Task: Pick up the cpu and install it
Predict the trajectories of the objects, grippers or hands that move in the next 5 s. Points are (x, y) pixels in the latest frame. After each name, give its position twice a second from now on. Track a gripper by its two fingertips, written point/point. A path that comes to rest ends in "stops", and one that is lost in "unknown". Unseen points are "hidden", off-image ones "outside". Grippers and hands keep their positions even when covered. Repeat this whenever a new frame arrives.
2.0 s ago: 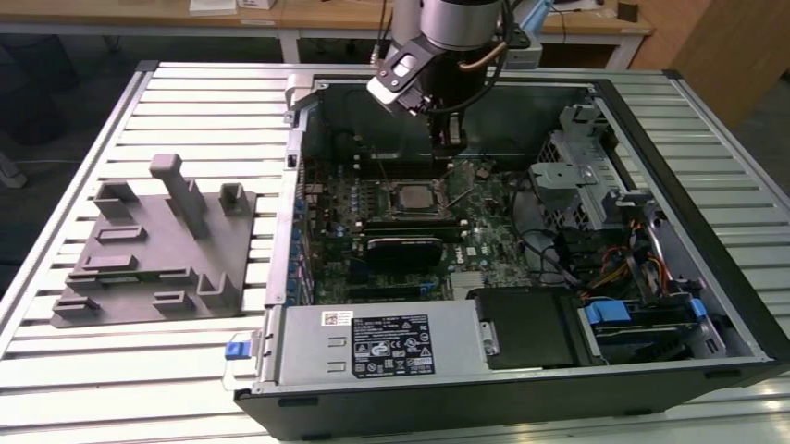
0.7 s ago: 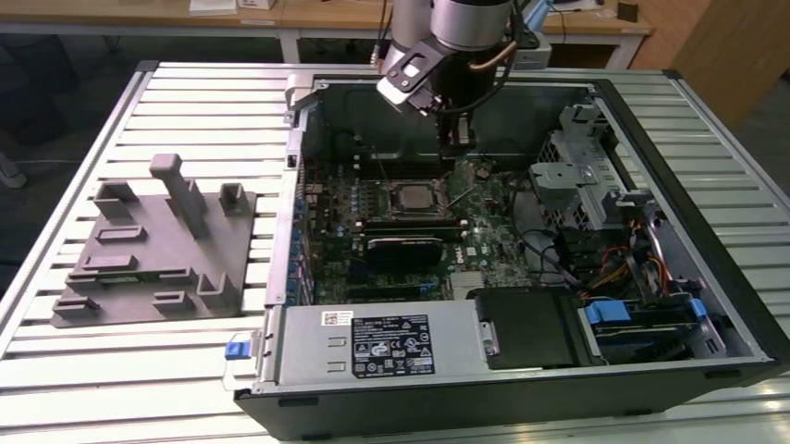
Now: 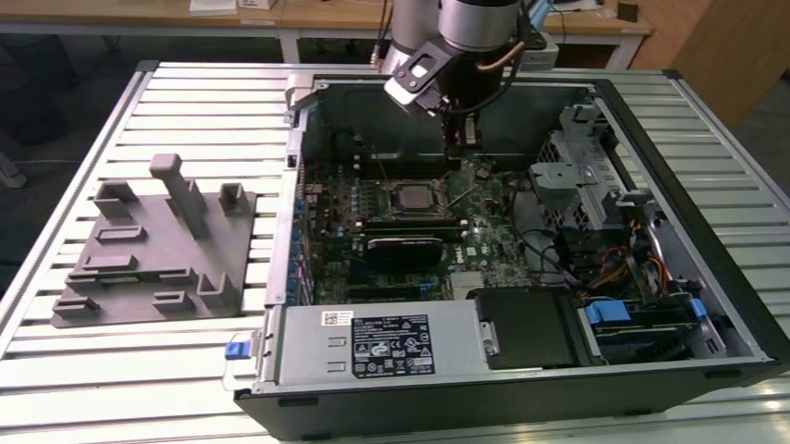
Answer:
gripper: (450, 174)/(450, 174) (455, 174)/(455, 173) (457, 173)/(457, 172) (457, 172)/(457, 172) (459, 173)/(459, 173) (463, 173)/(462, 172) (468, 172)/(468, 172) (472, 172)/(472, 171) (476, 172)/(476, 172) stops

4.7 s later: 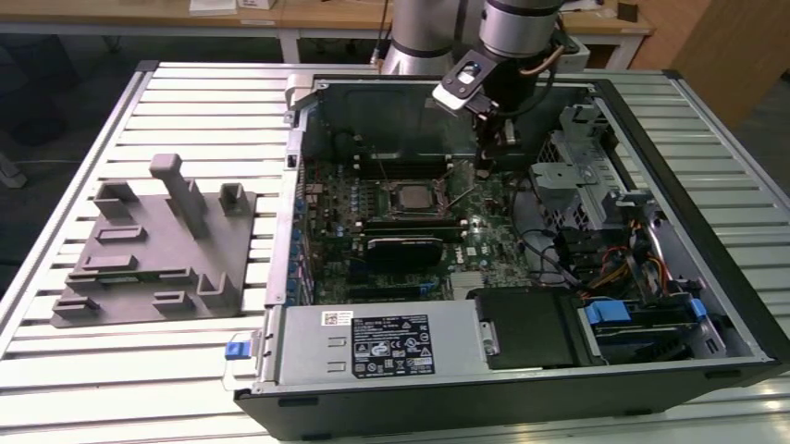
gripper: (480, 173)/(480, 172) (480, 176)/(480, 176) (479, 178)/(479, 178) (475, 179)/(474, 178) (472, 179)/(472, 178) (471, 179)/(471, 178) (470, 179)/(470, 178) (469, 179)/(469, 178) stops

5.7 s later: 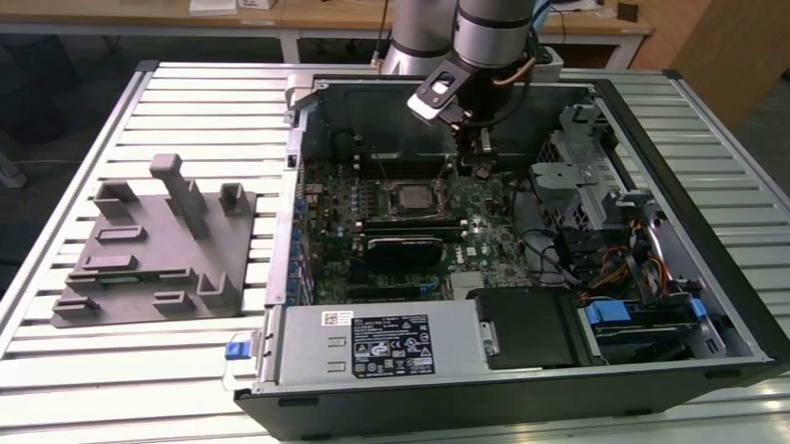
metal CPU socket lever: (451, 192) (449, 192) (447, 191) (446, 191) (444, 191) (442, 191) (440, 192) (438, 192) (436, 193) stops
gripper: (461, 179)/(461, 179) (459, 179)/(459, 179) (456, 180)/(456, 179) (453, 180)/(453, 180) (448, 180)/(448, 180) (445, 180)/(445, 180) (441, 181)/(441, 181) (436, 183)/(436, 183) (433, 184)/(433, 184) (428, 186)/(428, 186) (421, 189)/(421, 189)

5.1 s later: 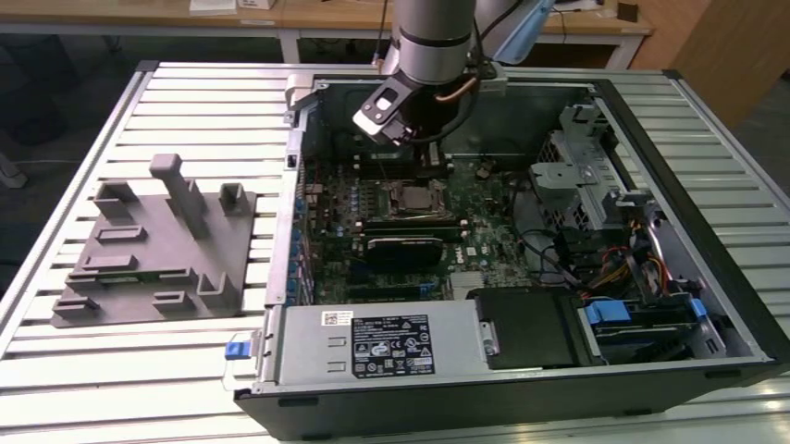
metal CPU socket lever: (431, 195) (428, 198) (425, 201) (424, 203) (422, 205) stops
gripper: (420, 190)/(420, 189) (413, 193)/(413, 192) (409, 195)/(409, 194) (405, 197)/(405, 196) (403, 199)/(403, 199) (404, 201)/(404, 200) (407, 201)/(407, 200) stops

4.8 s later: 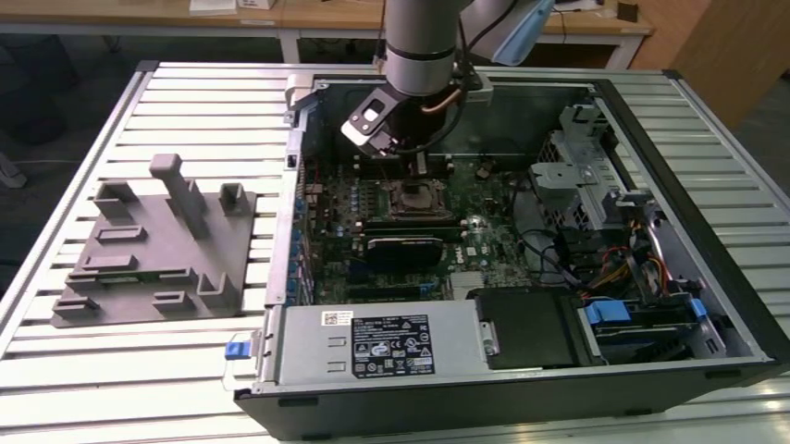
gripper: (410, 197)/(410, 196) (414, 197)/(414, 196) (416, 197)/(416, 196) (417, 196)/(417, 196) (417, 194)/(417, 194) (417, 193)/(417, 192) (418, 189)/(417, 189) (418, 186)/(418, 185) (419, 180)/(419, 180) stops

